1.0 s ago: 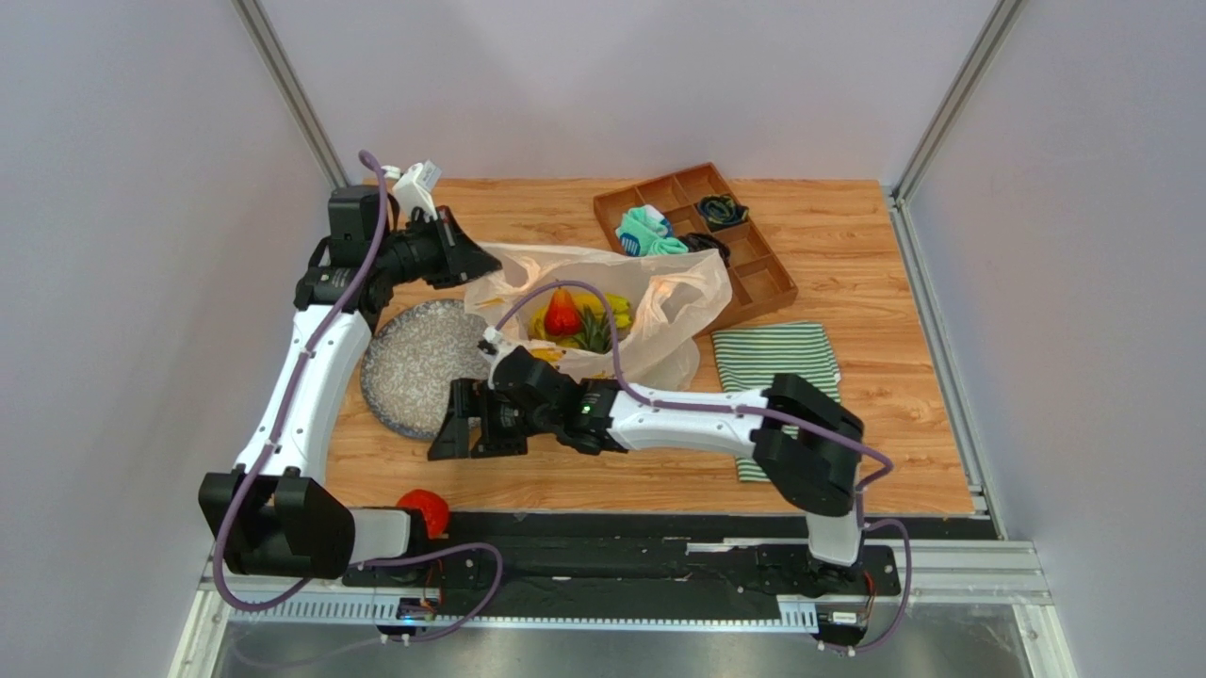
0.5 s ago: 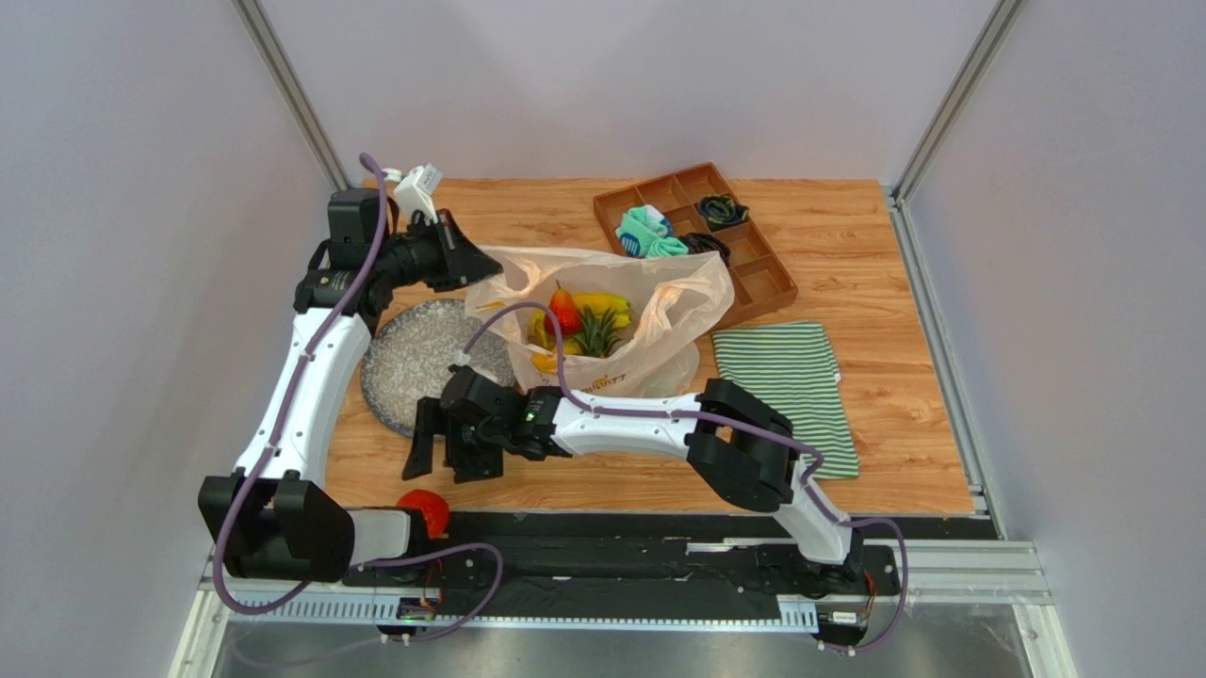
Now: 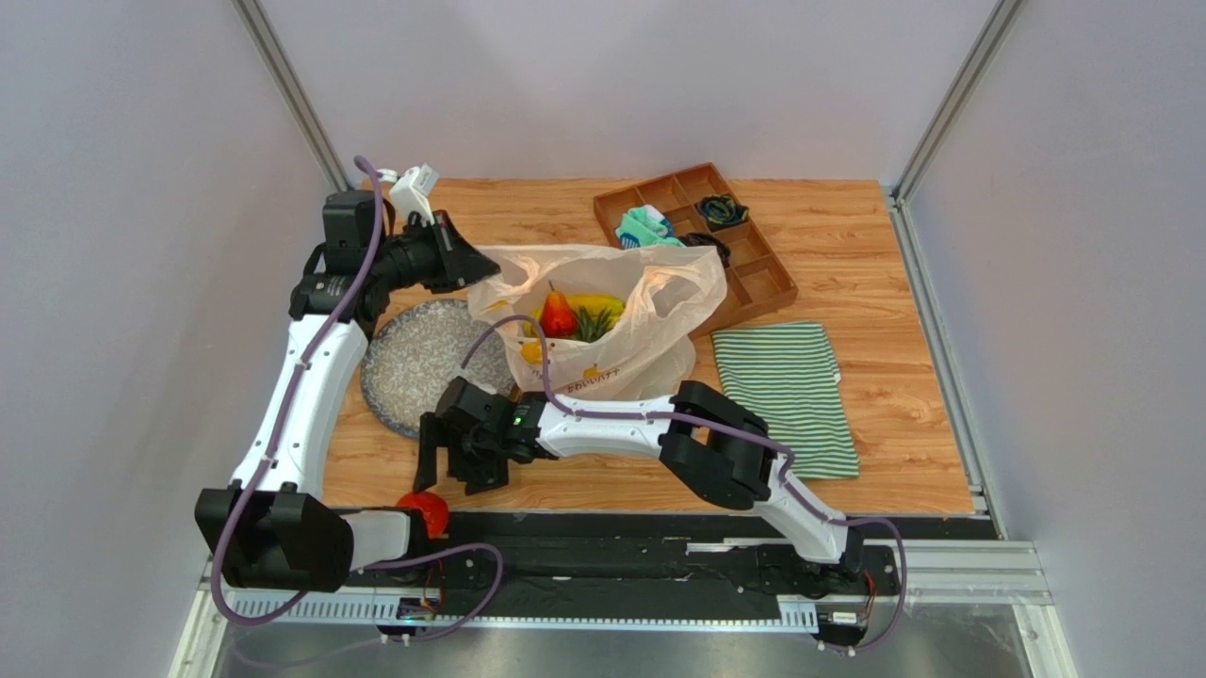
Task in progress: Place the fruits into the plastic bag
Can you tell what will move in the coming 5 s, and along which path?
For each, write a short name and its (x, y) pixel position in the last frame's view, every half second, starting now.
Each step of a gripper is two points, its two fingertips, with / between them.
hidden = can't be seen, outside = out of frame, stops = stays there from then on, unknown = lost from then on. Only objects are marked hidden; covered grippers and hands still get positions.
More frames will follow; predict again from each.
round red fruit: (422, 514) (427, 513) (439, 512) (453, 484) (508, 369) (566, 309) (600, 318) (627, 350) (627, 350) (626, 348) hidden
translucent plastic bag: (597, 320) (597, 319) (596, 320) (595, 325) (590, 329) (588, 331) (588, 331) (588, 331) (588, 329) (588, 323) (603, 290)
robot's left gripper: (498, 267)/(498, 267) (497, 266)/(497, 266) (496, 266)/(496, 266) (492, 265)/(492, 265) (486, 264)/(486, 264) (490, 266)/(490, 266) (491, 266)/(491, 266) (491, 266)/(491, 266) (492, 266)/(492, 266) (498, 259)/(498, 259) (500, 209)/(500, 209)
robot's right gripper: (417, 487)/(466, 488) (410, 495)/(458, 493) (407, 523)/(446, 519) (435, 497)/(476, 488) (471, 411)/(511, 388) (572, 291)/(617, 284) (564, 300)/(621, 289) (601, 288)/(658, 278) (649, 343)/(699, 342) (650, 300)/(651, 300) (698, 254)/(698, 254)

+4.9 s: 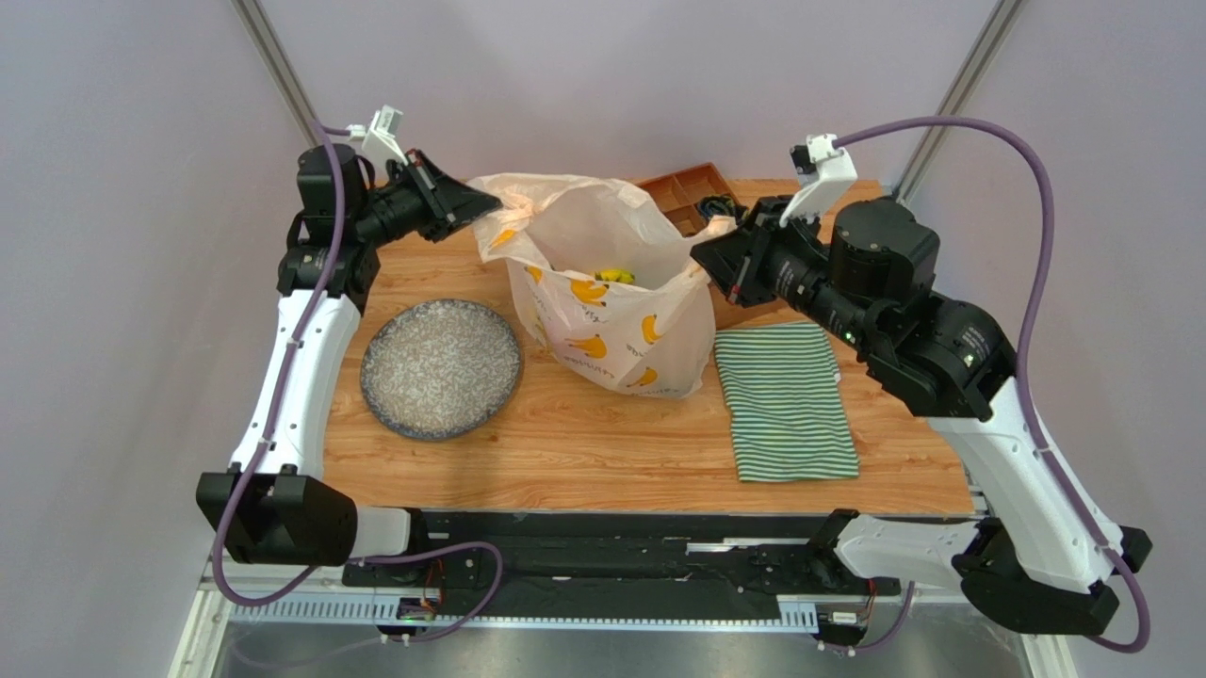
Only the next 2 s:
translucent plastic bag: (603, 284) (599, 340) stops
robot's left gripper: (498, 200)/(498, 200) (508, 262)/(508, 262) (459, 260)/(497, 254) (411, 251)/(455, 239) (381, 304)/(436, 304)
robot's right gripper: (697, 247)/(697, 247) (687, 307)/(689, 306) (674, 299)/(734, 291) (769, 238)/(826, 255) (820, 309)/(880, 330)

